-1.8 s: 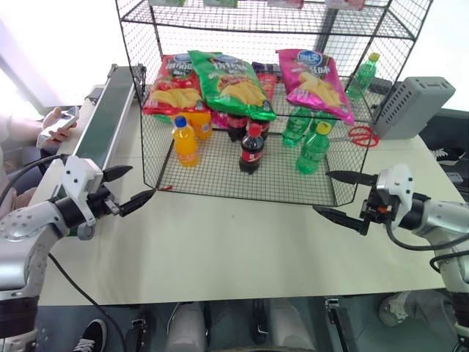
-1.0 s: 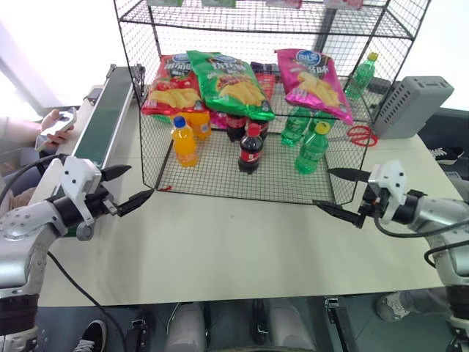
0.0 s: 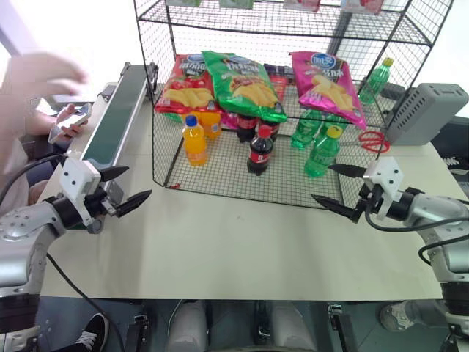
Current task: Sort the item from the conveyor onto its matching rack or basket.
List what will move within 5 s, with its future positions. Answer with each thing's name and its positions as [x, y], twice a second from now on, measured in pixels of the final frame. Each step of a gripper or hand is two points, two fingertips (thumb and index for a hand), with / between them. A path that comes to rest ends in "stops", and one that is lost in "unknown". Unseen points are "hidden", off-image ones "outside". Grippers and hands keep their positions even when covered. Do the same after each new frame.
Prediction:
pink chip bag: [325, 87] [325, 87] [324, 98] [160, 89] [57, 71] [113, 76] [134, 81] [125, 93] [113, 109] [102, 128] [90, 152]
left gripper: [130, 167]/[152, 191] [130, 168]/[152, 191] [130, 168]/[152, 191] [130, 169]/[152, 192] [131, 171]/[154, 194] [135, 174]/[156, 197] [133, 178]/[154, 202] [109, 187]/[135, 211] [56, 194]/[84, 223] [30, 196]/[57, 227] [33, 195]/[57, 225]
right gripper: [328, 166]/[311, 194] [328, 164]/[311, 193] [327, 163]/[310, 192] [324, 163]/[307, 192] [321, 162]/[305, 192] [318, 161]/[302, 191] [313, 163]/[298, 193] [283, 172]/[272, 202] [248, 178]/[240, 211] [238, 179]/[231, 212] [239, 175]/[232, 208]
hand on the left: [73, 105]/[87, 121] outside outside outside outside [69, 113]/[77, 128] outside [70, 103]/[84, 125] [67, 102]/[81, 125] [63, 102]/[78, 126] [59, 104]/[75, 128]
hand on the right: [77, 92]/[86, 77] [241, 74]/[250, 61] [305, 73]/[318, 65] [132, 37]/[145, 30] outside [149, 88]/[154, 72] [142, 86]/[144, 71] [80, 139]/[86, 132] [41, 179]/[49, 177] [36, 184]/[45, 181] [32, 186]/[41, 183]

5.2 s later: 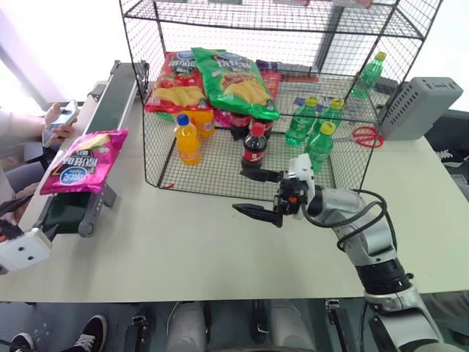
pink chip bag: [85, 163] [73, 192] [71, 191] [77, 171] [180, 188] [214, 185] [230, 182] [285, 145] [341, 87] [327, 85] [331, 76]
left gripper: [34, 194]/[59, 224] [42, 192]/[60, 223] [50, 186]/[61, 205] [62, 176]/[70, 180] [164, 183]/[171, 188] [195, 180]/[201, 184] [199, 173]/[208, 179] [194, 163]/[205, 176] [196, 151]/[207, 170] [199, 148]/[213, 169] [202, 150]/[217, 172]
right gripper: [240, 172]/[232, 205] [240, 171]/[232, 204] [239, 167]/[236, 200] [240, 165]/[243, 198] [270, 198]/[278, 219] [268, 195]/[277, 215] [263, 201]/[262, 214] [297, 174]/[295, 179] [345, 118]/[342, 123] [345, 97]/[337, 106] [350, 84]/[333, 99]
hand on the left: [58, 104]/[74, 128] [57, 105]/[72, 129] [56, 106]/[71, 130] [57, 108]/[71, 130] [60, 106]/[77, 122] stops

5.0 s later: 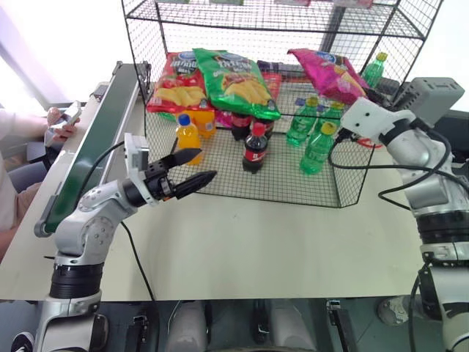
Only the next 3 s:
pink chip bag: [331, 76] [322, 82] [317, 85] [318, 78] [327, 79] [329, 82] [331, 83]
left gripper: [202, 150]/[217, 172] [202, 152]/[217, 173] [201, 153]/[218, 175] [201, 152]/[218, 174] [203, 152]/[220, 175] [195, 158]/[213, 181] [158, 175]/[178, 195]
right gripper: [350, 84]/[333, 99] [343, 84]/[319, 112] [335, 84]/[311, 114] [326, 93]/[319, 102] [333, 90]/[325, 105] [339, 99]/[322, 127] [321, 168]/[309, 197]
hand on the left: [58, 111]/[78, 122] [56, 115]/[73, 128] stops

